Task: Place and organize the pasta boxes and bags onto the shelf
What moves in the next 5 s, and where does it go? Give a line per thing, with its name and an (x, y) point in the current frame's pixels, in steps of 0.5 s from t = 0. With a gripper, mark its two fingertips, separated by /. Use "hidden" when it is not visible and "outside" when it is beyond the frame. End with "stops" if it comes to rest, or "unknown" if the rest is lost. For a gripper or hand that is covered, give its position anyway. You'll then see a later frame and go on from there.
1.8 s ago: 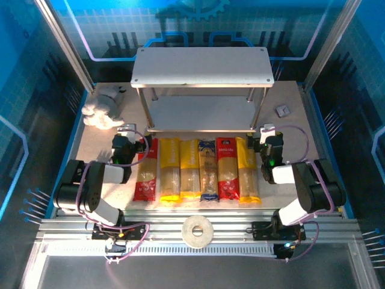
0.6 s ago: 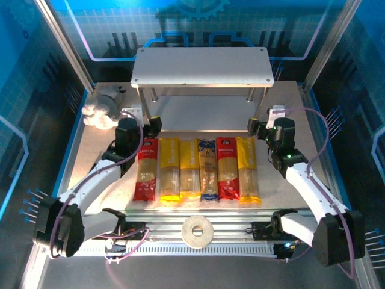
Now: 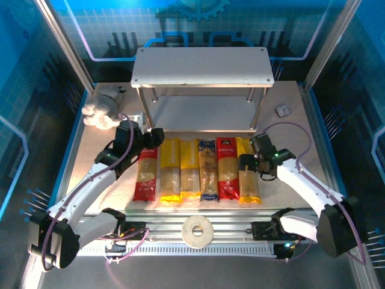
yellow spaghetti bag: (247, 170) (247, 170) (248, 169) (248, 168) (243, 147) (234, 130) (228, 117) (229, 112) stops
robot's left gripper: (145, 132)/(160, 131) (146, 136)/(163, 134) (146, 136)/(163, 134) (145, 135)/(162, 134) (146, 135)/(162, 134) (146, 136)/(162, 135) (145, 138)/(162, 136) (145, 138)/(161, 136) (145, 139)/(161, 137) (146, 151)/(162, 149) (140, 168)/(158, 164)
robot's right gripper: (243, 164)/(265, 167) (239, 172)/(260, 174) (240, 173)/(255, 174) (247, 171)/(250, 171) (242, 151)/(245, 151) (229, 128)/(231, 128) (229, 122)/(231, 122) (229, 115)/(232, 114) (223, 111)/(233, 110) (222, 113)/(243, 112) (232, 127)/(255, 125)

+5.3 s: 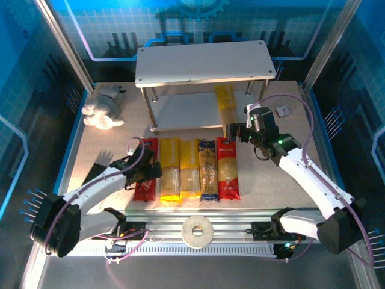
red spaghetti bag: (147, 170) (147, 169) (147, 168) (150, 167) (166, 142) (176, 114) (171, 112) (171, 111) (173, 114) stops
robot's left gripper: (136, 176)/(156, 171) (136, 178)/(156, 173) (146, 174)/(152, 172) (145, 176)/(151, 175) (161, 157)/(166, 156) (174, 123)/(179, 122) (169, 116)/(174, 115) (168, 118)/(176, 117) (165, 114)/(180, 110) (171, 127)/(188, 126) (161, 138)/(180, 138)
robot's right gripper: (230, 128)/(253, 127) (232, 128)/(254, 127) (234, 128)/(257, 126) (234, 127)/(256, 126) (228, 129)/(250, 128) (228, 129)/(249, 128) (227, 130)/(248, 128) (226, 130)/(247, 129) (227, 134)/(248, 132) (221, 159)/(242, 156) (220, 176)/(240, 173)

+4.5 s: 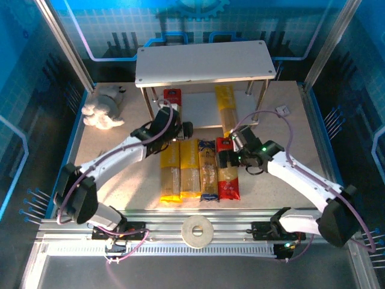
red spaghetti bag: (227, 169) (228, 168) (228, 168) (227, 165) (221, 151) (214, 137) (209, 122) (209, 112) stops
robot's left gripper: (171, 127)/(188, 127) (161, 138)/(179, 139) (156, 141)/(175, 141) (155, 140)/(173, 140) (154, 141)/(173, 140) (155, 141)/(173, 141) (154, 142)/(173, 142) (154, 143)/(172, 143) (153, 144)/(171, 144) (153, 144)/(171, 144) (155, 150)/(174, 150)
robot's right gripper: (221, 160)/(242, 157) (220, 176)/(240, 173) (221, 176)/(236, 174) (230, 176)/(233, 175) (232, 181)/(236, 180) (214, 154)/(217, 153) (209, 128)/(212, 127) (210, 119)/(213, 118) (211, 118)/(215, 118) (206, 114)/(218, 112) (203, 113)/(221, 110)

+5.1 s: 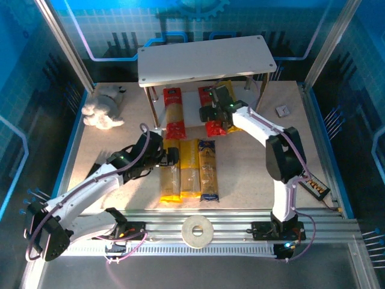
yellow spaghetti bag: (170, 170) (170, 170) (167, 172) (161, 175) (155, 179) (174, 155) (191, 123) (192, 114) stops
robot's left gripper: (156, 153)/(175, 153) (159, 170)/(179, 169) (160, 172)/(177, 170) (168, 167)/(169, 167) (153, 181)/(156, 180) (169, 161)/(172, 160) (190, 123)/(193, 123) (195, 110)/(198, 110) (193, 110)/(195, 110) (189, 111)/(192, 111) (186, 109)/(198, 106)
robot's right gripper: (205, 114)/(223, 111) (214, 124)/(236, 119) (218, 129)/(240, 124) (219, 129)/(240, 125) (220, 128)/(241, 123) (228, 128)/(250, 124) (233, 130)/(256, 127) stops

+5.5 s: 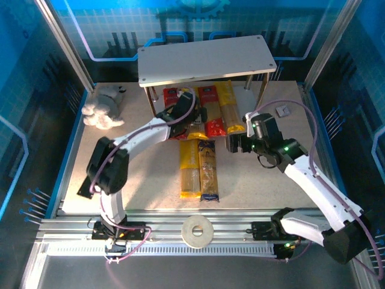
clear pasta bag with blue ends: (208, 170) (208, 170) (208, 170) (210, 170) (211, 169) (221, 168) (235, 166) (242, 116) (236, 79) (232, 48) (233, 43)
robot's left gripper: (189, 114)/(202, 113) (172, 136)/(190, 138) (160, 146)/(178, 147) (156, 146)/(173, 147) (155, 148)/(173, 148) (155, 148)/(173, 148) (157, 147)/(174, 147) (157, 136)/(175, 136) stops
robot's right gripper: (230, 140)/(252, 136) (212, 177)/(233, 172) (200, 176)/(220, 172) (200, 178)/(219, 174) (207, 175)/(219, 174) (216, 185)/(222, 183) (235, 172)/(241, 170) (244, 125)/(250, 123) (239, 74)/(245, 72) (231, 59)/(236, 56) (235, 51)/(240, 48)

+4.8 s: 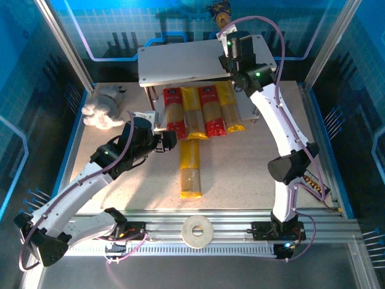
clear pasta bag with blue ends: (232, 43) (235, 42) (237, 53) (237, 56) stops
yellow spaghetti bag: (190, 169) (190, 169) (190, 169) (190, 169) (190, 169) (190, 169) (188, 171) (186, 174) (183, 174) (176, 120) (187, 65)
robot's left gripper: (155, 135)/(173, 135) (154, 135)/(172, 135) (154, 134)/(172, 135) (155, 136)/(173, 136) (167, 156)/(185, 158) (177, 170)/(197, 171) (180, 170)/(200, 171) (190, 169)/(192, 169) (181, 176)/(184, 176) (176, 127)/(180, 128) (184, 71)/(188, 71)
robot's right gripper: (232, 51)/(237, 49) (235, 50)/(241, 48) (233, 55)/(241, 52) (224, 54)/(248, 46) (229, 56)/(259, 48) (239, 98)/(267, 90) (241, 104)/(268, 96) (242, 103)/(269, 96) (239, 104)/(266, 97) (233, 114)/(259, 106) (223, 119)/(247, 111)

